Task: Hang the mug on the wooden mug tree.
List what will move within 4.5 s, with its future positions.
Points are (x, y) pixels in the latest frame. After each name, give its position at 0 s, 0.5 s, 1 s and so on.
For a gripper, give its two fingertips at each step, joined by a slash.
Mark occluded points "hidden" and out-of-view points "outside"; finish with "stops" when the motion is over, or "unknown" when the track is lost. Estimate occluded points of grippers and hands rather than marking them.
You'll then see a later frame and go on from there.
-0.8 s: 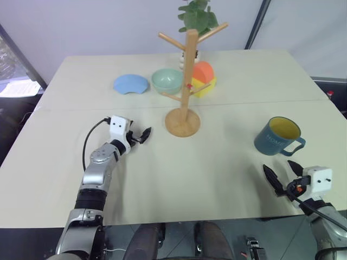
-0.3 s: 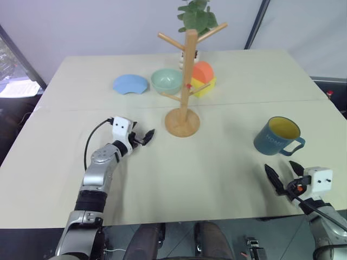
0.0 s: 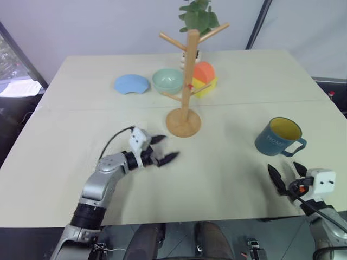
blue mug with yellow interior: (278, 136) (278, 136) (278, 136) (275, 141) (226, 129) (191, 114) (186, 110) (185, 108) (184, 107) (179, 106)
left gripper: (166, 136)/(179, 152) (188, 148)/(197, 172) (196, 152)/(204, 178) (195, 150)/(203, 176) (174, 134)/(185, 157) (152, 118)/(165, 138) (143, 112)/(157, 131) (134, 109)/(151, 125) (126, 105)/(145, 118) (112, 117)/(132, 123)
right gripper: (268, 164)/(293, 161) (281, 154)/(309, 155) (286, 149)/(304, 150) (286, 149)/(293, 149) (239, 121)/(242, 118) (203, 94)/(204, 90) (200, 92)/(205, 87) (211, 97)/(223, 88) (221, 103)/(241, 89) (227, 126)/(247, 116)

